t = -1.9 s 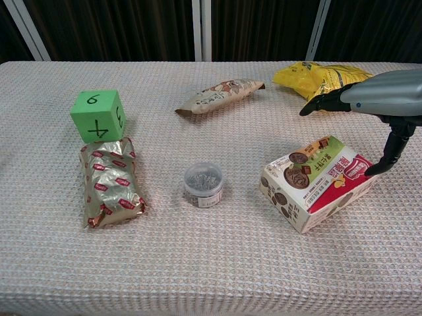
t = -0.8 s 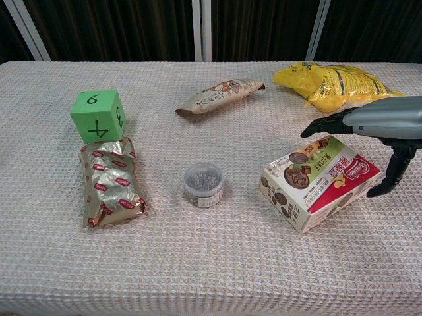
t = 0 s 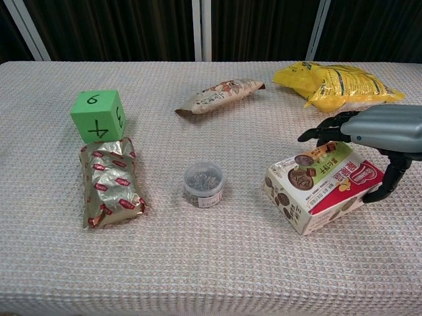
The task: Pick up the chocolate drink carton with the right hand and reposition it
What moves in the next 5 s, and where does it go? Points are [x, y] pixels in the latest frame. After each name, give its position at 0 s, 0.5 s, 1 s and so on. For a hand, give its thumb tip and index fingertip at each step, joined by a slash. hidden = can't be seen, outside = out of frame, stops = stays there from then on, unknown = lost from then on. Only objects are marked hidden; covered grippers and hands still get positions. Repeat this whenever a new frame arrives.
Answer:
chocolate biscuit carton: [323, 186] [353, 139] [390, 92] [412, 74] [410, 99] [407, 117] [401, 121] stops
five-fingered robot hand: [363, 199]/[298, 140] [396, 156]/[329, 88] [421, 102]/[353, 47] [421, 97]/[372, 45] [421, 120]/[367, 71] [421, 136]/[361, 91] [421, 144]/[355, 101] [421, 139]/[348, 96] outside outside outside

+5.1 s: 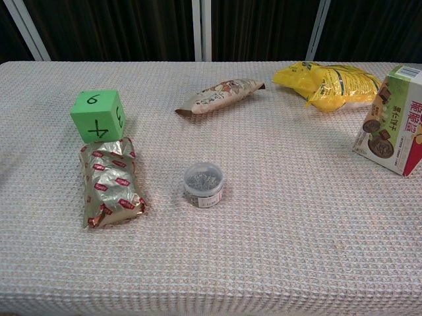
chocolate biscuit carton: [398, 121] [398, 121] [398, 121] [397, 121] [393, 121] [392, 111] [403, 82] [407, 80] [385, 114] [360, 141] [355, 145]
five-fingered robot hand: outside outside outside [421, 112]/[392, 58] [421, 115]/[374, 61] [421, 105]/[372, 51] [421, 85]/[373, 30] [420, 102]/[356, 53] [407, 142]/[328, 98] [380, 158]/[306, 110] [366, 155]/[293, 99]

